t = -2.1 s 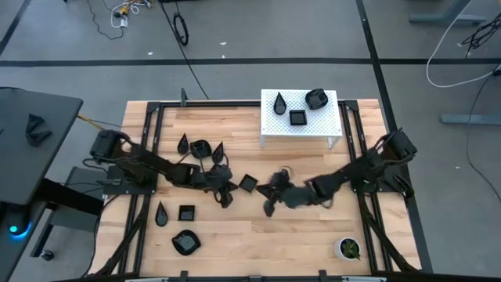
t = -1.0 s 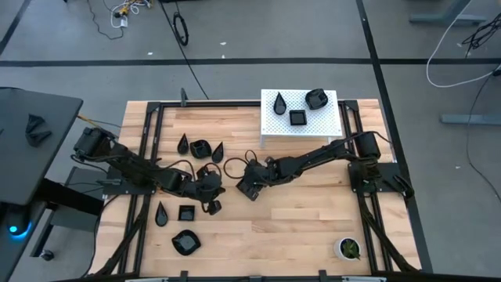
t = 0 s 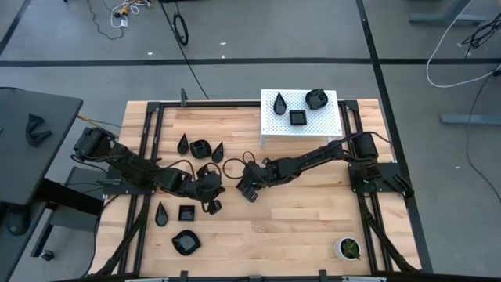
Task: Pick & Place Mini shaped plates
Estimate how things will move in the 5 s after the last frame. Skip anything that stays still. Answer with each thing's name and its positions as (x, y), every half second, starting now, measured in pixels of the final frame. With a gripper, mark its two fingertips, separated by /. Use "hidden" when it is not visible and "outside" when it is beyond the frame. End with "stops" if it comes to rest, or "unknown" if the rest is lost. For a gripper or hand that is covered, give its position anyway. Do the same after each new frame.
black square plate: (246, 183) (264, 155) (295, 120) (300, 112) (298, 116) stops
robot's left gripper: (226, 190)/(226, 190) (226, 190)/(226, 190) (226, 186)/(226, 187) (226, 186)/(226, 186) (226, 186)/(226, 186) (226, 186)/(226, 186) (226, 185)/(226, 185) (210, 182)/(210, 182) (178, 156)/(181, 158) (179, 140)/(184, 142) (180, 144)/(185, 145)
robot's right gripper: (249, 181)/(250, 180) (267, 150)/(268, 150) (313, 112)/(313, 112) (305, 111)/(306, 111) (305, 115)/(305, 115) (299, 110)/(305, 109) (286, 133)/(289, 129) (275, 208)/(275, 206) (262, 203)/(262, 202) stops

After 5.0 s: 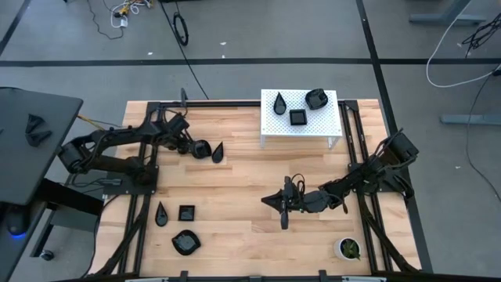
black teardrop plate: (183, 145) (196, 138) (209, 131) (247, 114) (283, 98) (282, 101) stops
robot's left gripper: (180, 144)/(185, 145) (182, 143)/(183, 143) (199, 132)/(199, 132) (260, 111)/(261, 112) (278, 101)/(278, 101) (275, 101)/(276, 101) (276, 102)/(280, 103) (276, 102)/(278, 103) (267, 104)/(268, 105) (271, 109)/(271, 109) (273, 108)/(273, 108)
robot's right gripper: (261, 201)/(261, 200) (261, 200)/(261, 200) (261, 198)/(262, 197) (288, 200)/(288, 200) (289, 204)/(289, 204) (288, 204)/(288, 204) (288, 204)/(288, 204) (288, 204)/(288, 204) (287, 204)/(288, 204) stops

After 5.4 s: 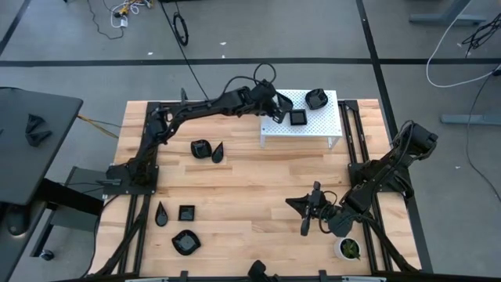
black teardrop plate: (284, 103) (284, 103) (284, 103) (284, 103) (284, 103) (280, 103) (275, 105) stops
black teardrop plate: (284, 103) (284, 103) (284, 103) (284, 103) (284, 103) (280, 104) (276, 106) stops
robot's left gripper: (275, 107)/(276, 107) (260, 110)/(261, 111) (241, 148)/(241, 148) (233, 182)/(233, 183) stops
robot's right gripper: (286, 201)/(286, 200) (285, 200)/(285, 199) (266, 152)/(266, 152) (290, 96)/(290, 96) (295, 99)/(295, 99) (287, 103)/(287, 103) (280, 104)/(280, 104) (281, 105)/(281, 105) (277, 109)/(277, 109) stops

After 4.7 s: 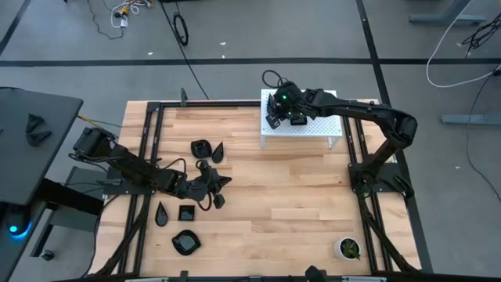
robot's left gripper: (232, 179)/(232, 180) (232, 179)/(232, 179) (232, 179)/(232, 180) (232, 179)/(232, 180) (232, 179)/(232, 180) (232, 179)/(232, 180) (232, 179)/(232, 180) (231, 179)/(232, 180) (231, 179)/(232, 179) (229, 181)/(230, 182) (199, 163)/(199, 164)
robot's right gripper: (275, 111)/(275, 111) (268, 107)/(268, 107) (265, 107)/(265, 107) (266, 107)/(266, 107) (266, 108)/(266, 108) (268, 109)/(268, 109) (272, 101)/(272, 101) (275, 109)/(275, 109) (269, 108)/(269, 108) (252, 141)/(252, 141) (271, 216)/(271, 216)

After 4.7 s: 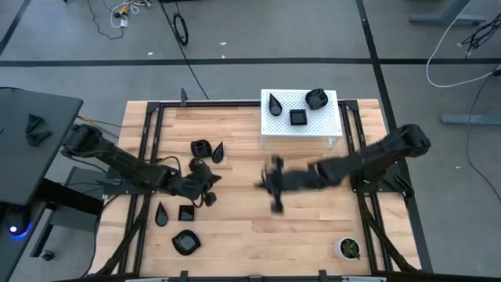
black leaf-shaped plate: (201, 149) (201, 149) (205, 146) (207, 144) (207, 144) (207, 144) (203, 145) (213, 152) (234, 162) (256, 173) (274, 182)
robot's left gripper: (221, 178)/(221, 178) (183, 154)/(185, 155) (192, 147)/(198, 148) (194, 141)/(198, 142) (196, 141)/(199, 142) (196, 141)/(199, 141) (198, 143)/(201, 143) (208, 142)/(208, 142) (235, 164)/(235, 164) (268, 179)/(269, 179) (274, 172)/(274, 172)
robot's right gripper: (254, 185)/(254, 185) (273, 206)/(273, 206) (270, 191)/(270, 191) (270, 191)/(270, 191) (270, 191)/(270, 191) (270, 190)/(270, 190) (269, 190)/(270, 190) (269, 190)/(270, 190) (268, 187)/(268, 187) (280, 194)/(280, 194) (285, 185)/(286, 184)

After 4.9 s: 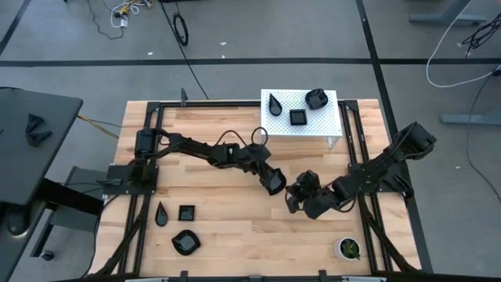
black leaf-shaped plate: (275, 182) (271, 185) (272, 190) (275, 197) (281, 191) (303, 134) (317, 98) stops
robot's left gripper: (274, 171)/(274, 172) (272, 173)/(272, 174) (272, 175)/(272, 175) (272, 172)/(274, 175) (252, 173)/(255, 182) (255, 195)/(257, 206) (255, 194)/(257, 205) (255, 195)/(256, 205) (255, 194)/(257, 204) (218, 168)/(225, 176) (216, 155)/(222, 160)
robot's right gripper: (285, 187)/(286, 187) (282, 181)/(286, 178) (278, 179)/(281, 177) (280, 182)/(280, 182) (284, 191)/(284, 191) (328, 113)/(328, 113) (328, 91)/(328, 91) (325, 90)/(327, 89) (306, 95)/(312, 91) (279, 180)/(279, 174) (273, 203)/(273, 198)

